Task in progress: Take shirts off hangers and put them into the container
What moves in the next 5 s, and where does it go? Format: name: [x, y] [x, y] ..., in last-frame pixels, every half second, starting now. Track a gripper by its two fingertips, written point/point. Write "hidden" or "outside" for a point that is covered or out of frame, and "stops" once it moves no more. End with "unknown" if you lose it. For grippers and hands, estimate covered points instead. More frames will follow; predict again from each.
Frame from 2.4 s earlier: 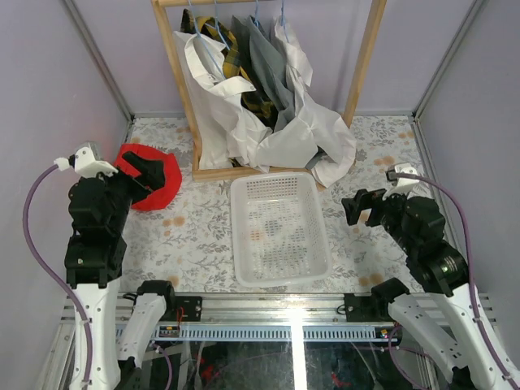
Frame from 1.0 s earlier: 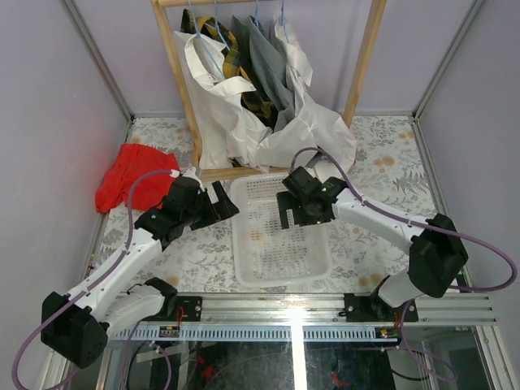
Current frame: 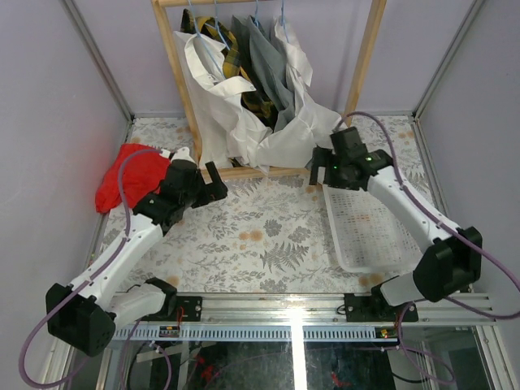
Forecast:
white plastic basket: [372, 219] [382, 217] [402, 211] [416, 185] [414, 173] stops
white shirt: [307, 120] [307, 120] [307, 120] [307, 120] [307, 120] [307, 120] [307, 120] [310, 119] [319, 114] [328, 126] [337, 140]
blue wire hanger: [288, 45] [288, 45] [288, 45] [288, 45] [288, 45] [288, 45] [288, 45] [296, 43] [321, 38] [334, 55] [346, 73]
robot's left gripper: [198, 195]/[224, 187] [199, 202]/[225, 193] [195, 203]/[222, 198] [197, 207]/[224, 204] [197, 207]/[224, 204] [193, 206]/[220, 200] [190, 206]/[217, 199] [186, 209]/[214, 202] [183, 208]/[211, 200] [181, 207]/[209, 199] [178, 206]/[206, 197]
robot's right gripper: [313, 182]/[341, 186] [335, 214]/[360, 214] [358, 190]/[365, 190] [369, 170]/[372, 170] [359, 160]/[374, 157] [347, 125]/[371, 128] [303, 88]/[326, 90] [290, 83]/[301, 84] [322, 72]/[322, 72] [343, 63]/[343, 63] [375, 89]/[375, 89]

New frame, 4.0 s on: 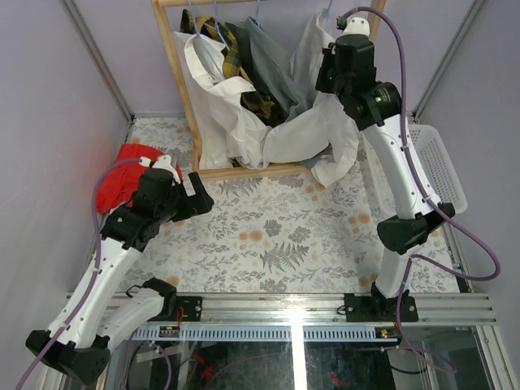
white shirt: [319, 114] [328, 127] [337, 141] [337, 176] [335, 190] [343, 206] [350, 218] [342, 221] [336, 224] [333, 226] [324, 228]
blue wire hanger: [323, 38] [335, 56] [347, 74] [346, 119] [347, 142] [356, 155] [356, 163] [331, 175] [309, 186] [293, 194] [287, 201]
robot's left gripper: [183, 207]/[211, 200] [181, 207]/[209, 199] [178, 206]/[207, 197] [198, 199]/[223, 192] [224, 197]/[246, 192] [224, 191]/[247, 187] [220, 186]/[241, 181] [260, 206]/[280, 198] [296, 214]/[315, 202] [300, 213]/[318, 202] [297, 217]/[298, 217]
robot's right gripper: [322, 73]/[322, 73] [348, 63]/[348, 63] [372, 95]/[372, 95] [354, 172]/[354, 172] [344, 210]/[344, 210] [395, 194]/[395, 194] [361, 229]/[361, 229] [341, 217]/[341, 217] [321, 224]/[321, 224] [311, 228]/[311, 228] [297, 234]/[316, 218]

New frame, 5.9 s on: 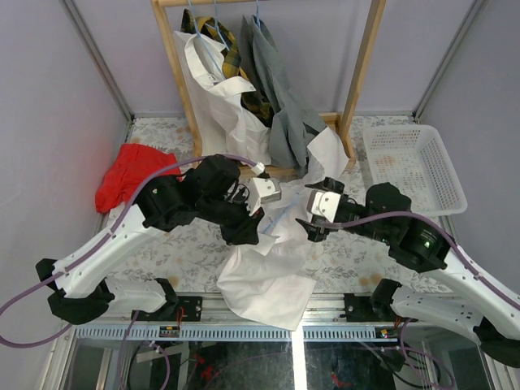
blue wire hanger: [272, 223] [272, 241] [276, 264] [276, 264] [276, 264] [276, 264] [276, 264] [276, 264] [276, 264] [274, 258] [270, 253]
robot's left gripper: [257, 237]/[258, 241] [252, 249]/[253, 251] [254, 251]/[272, 269] [271, 250]/[286, 277] [271, 258]/[288, 284] [273, 257]/[281, 266] [288, 253]/[290, 258] [269, 255]/[286, 279] [280, 269]/[284, 274] [281, 271]/[281, 271] [271, 253]/[271, 253]
robot's right gripper: [295, 218]/[304, 186] [287, 235]/[288, 208] [294, 244]/[302, 218] [322, 220]/[346, 211] [333, 218]/[357, 216] [332, 219]/[356, 218] [321, 226]/[344, 217] [314, 229]/[335, 216] [328, 223]/[351, 214] [323, 226]/[346, 218] [305, 237]/[318, 209]

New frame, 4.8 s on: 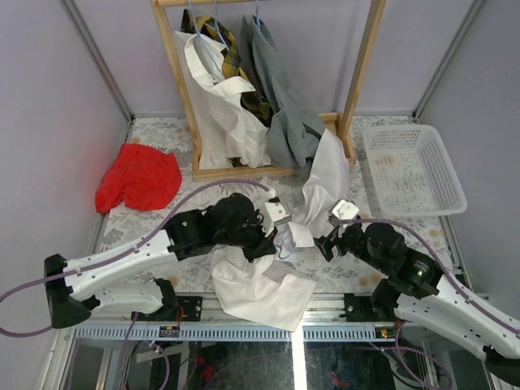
white shirt: [280, 248] [277, 255] [272, 257] [268, 258] [266, 258] [266, 258] [268, 257] [271, 255] [273, 254] [275, 253] [271, 250]
blue wire hanger: [272, 253] [267, 253] [263, 244] [262, 236] [263, 235] [263, 234] [261, 230] [261, 228] [260, 225] [261, 223] [254, 219]
robot's left gripper: [277, 251]/[277, 251] [264, 258]/[264, 258] [255, 238]/[261, 256] [252, 208]/[267, 241] [273, 215]/[282, 233] [284, 223]/[285, 224] [275, 218]/[275, 218] [270, 211]/[270, 211] [267, 205]/[267, 206] [270, 205]/[270, 205] [261, 199]/[261, 199]
robot's right gripper: [311, 237]/[329, 217] [291, 241]/[293, 208] [281, 234]/[281, 234] [281, 234]/[281, 234] [281, 242]/[281, 242] [281, 244]/[281, 244] [283, 246]/[291, 219] [281, 232]/[281, 232] [291, 225]/[291, 225] [294, 230]/[294, 230] [297, 226]/[298, 224]

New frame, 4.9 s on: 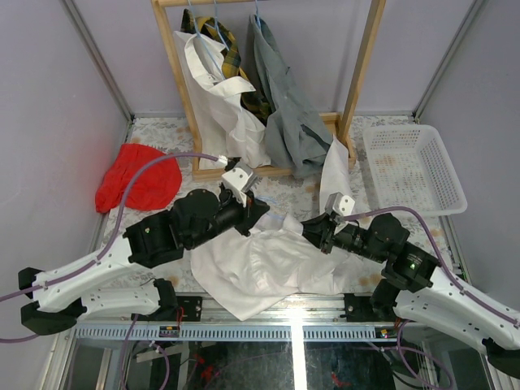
white shirt: [275, 253] [262, 242] [262, 244] [262, 245] [262, 244] [261, 243] [258, 240] [257, 238] [254, 236] [252, 240] [251, 242]
blue wire hanger: [259, 222] [238, 210] [239, 212] [240, 212] [242, 211] [241, 209] [236, 204] [234, 203] [228, 199] [228, 195] [240, 199]
robot's left gripper: [266, 203]/[266, 203] [235, 191]/[235, 192] [239, 197]/[239, 197] [242, 201]/[242, 201] [242, 195]/[242, 195] [238, 193]/[239, 193] [236, 189]/[236, 190] [234, 189]/[235, 189] [217, 181]/[217, 181] [211, 183]/[212, 183] [218, 187]/[218, 187]
robot's right gripper: [294, 225]/[294, 224] [303, 227]/[303, 227] [288, 226]/[311, 209] [287, 221]/[290, 220] [298, 224]/[299, 223] [299, 224]/[306, 222] [288, 220]/[312, 211] [293, 208]/[293, 208] [315, 194]/[315, 194] [294, 226]/[294, 226] [296, 205]/[311, 197]

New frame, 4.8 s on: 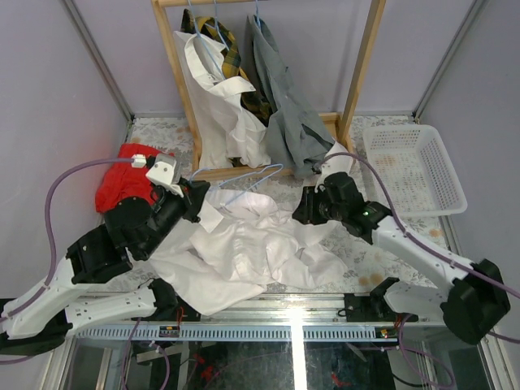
white shirt: [250, 241] [253, 244] [255, 244] [261, 241] [265, 238] [264, 237] [259, 233] [257, 229] [257, 233] stops
blue wire hanger: [227, 191] [256, 210] [253, 217] [258, 212] [273, 209] [275, 206] [281, 200] [299, 166] [310, 119] [320, 69] [310, 77]
robot's left gripper: [209, 182]/[209, 182] [245, 198]/[245, 198] [251, 205]/[252, 205] [231, 186]/[250, 203] [231, 186]/[257, 204] [239, 197]/[240, 198] [201, 183]/[204, 184] [192, 182]/[217, 187] [194, 184]/[225, 191] [205, 190]/[237, 201] [201, 193]/[233, 203]
robot's right gripper: [293, 216]/[301, 214] [299, 212]/[311, 191] [293, 227]/[295, 216] [300, 231]/[300, 231] [314, 234]/[314, 234] [316, 228]/[316, 228] [327, 231]/[327, 231] [364, 201]/[364, 201] [362, 161]/[362, 161] [336, 112]/[336, 112] [328, 115]/[328, 115]

